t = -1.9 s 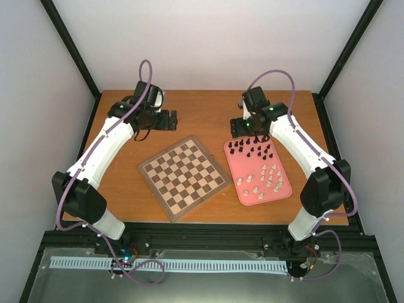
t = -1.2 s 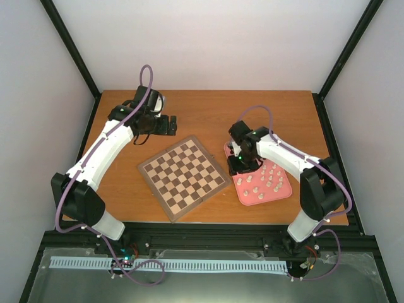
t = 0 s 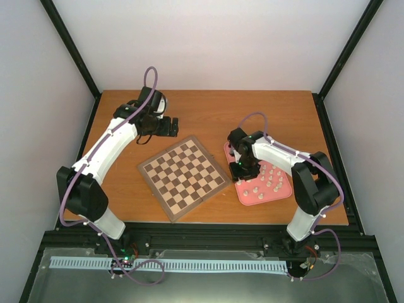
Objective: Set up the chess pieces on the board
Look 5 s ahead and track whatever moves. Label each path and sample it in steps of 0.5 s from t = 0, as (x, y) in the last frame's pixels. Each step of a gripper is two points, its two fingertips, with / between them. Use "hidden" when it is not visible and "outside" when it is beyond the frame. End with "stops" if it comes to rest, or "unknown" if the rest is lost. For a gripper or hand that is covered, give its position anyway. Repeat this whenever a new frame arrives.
white chess piece: (239, 181) (239, 181) (239, 181) hidden (217, 156) (210, 158) (207, 162) stops
robot's left gripper: (155, 129)/(178, 131) (156, 130)/(178, 131) (156, 130)/(178, 131) (156, 130)/(179, 131) (149, 129)/(172, 131) (125, 143)/(149, 139) (125, 145)/(148, 140) stops
robot's right gripper: (234, 182)/(244, 180) (236, 182)/(244, 181) (240, 182)/(241, 182) (234, 158)/(235, 158) (216, 158)/(218, 157) (208, 160)/(210, 160) (207, 164)/(208, 163) stops

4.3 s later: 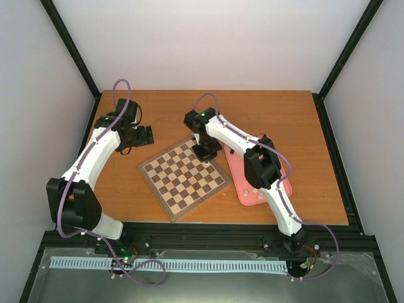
robot's left gripper: (127, 145)/(150, 140) (127, 145)/(151, 140) (128, 145)/(151, 140) (128, 145)/(151, 140) (129, 145)/(152, 141) (131, 145)/(154, 140) (134, 146)/(156, 141) stops
robot's right gripper: (206, 163)/(208, 162) (206, 163)/(208, 163) (206, 165)/(207, 164) (203, 167)/(209, 164) (198, 153)/(211, 147) (236, 154)/(250, 152) (240, 176)/(252, 175) (245, 183)/(256, 183) (251, 185)/(262, 186) stops

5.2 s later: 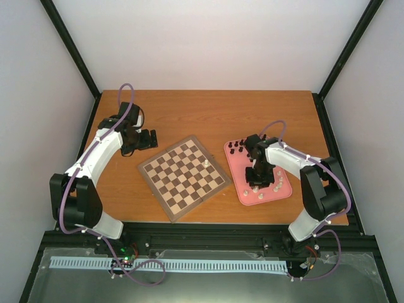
white chess piece: (255, 189) (255, 189) (251, 182) (231, 163) (218, 165) (214, 165) (211, 165) stops
robot's right gripper: (253, 188)/(259, 188) (255, 188)/(257, 188) (256, 181)/(257, 181) (233, 161)/(234, 161) (218, 163)/(219, 163) (214, 164)/(215, 164) (211, 164)/(212, 164) (210, 166)/(211, 165) stops

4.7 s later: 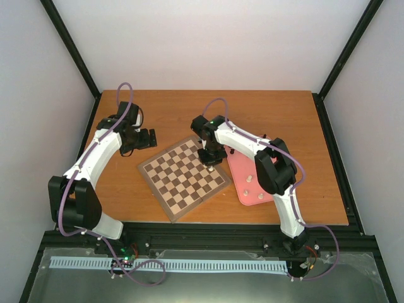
robot's right gripper: (209, 167)/(212, 166) (208, 168)/(214, 167) (207, 164)/(215, 162) (212, 162)/(223, 159) (215, 165)/(227, 163) (216, 167)/(228, 165) (217, 166)/(228, 164) (214, 167)/(225, 165) (214, 168)/(225, 166) (219, 161)/(232, 159) (254, 163)/(268, 164)

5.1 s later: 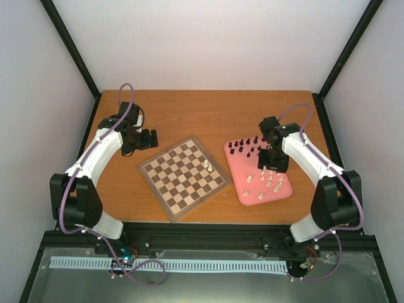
white chess piece: (246, 193) (246, 193) (246, 193) (246, 193) (246, 193) (246, 193) hidden hidden hidden (215, 173) (215, 174)
robot's right gripper: (263, 169)/(276, 171) (262, 178)/(273, 180) (244, 182)/(255, 181) (244, 191)/(254, 191) (243, 193)/(250, 192) (246, 193)/(248, 193) (235, 173)/(236, 173) (220, 172)/(221, 172) (217, 174)/(218, 174) stops

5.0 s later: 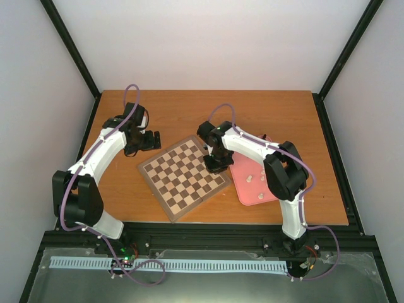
robot's right gripper: (215, 174)/(217, 174) (214, 174)/(217, 173) (212, 175)/(218, 173) (215, 166)/(227, 163) (259, 176)/(272, 177) (264, 178)/(275, 182) (263, 179)/(273, 181) (260, 175)/(269, 176) (246, 174)/(255, 174) (245, 176)/(253, 176) (247, 178)/(253, 178)

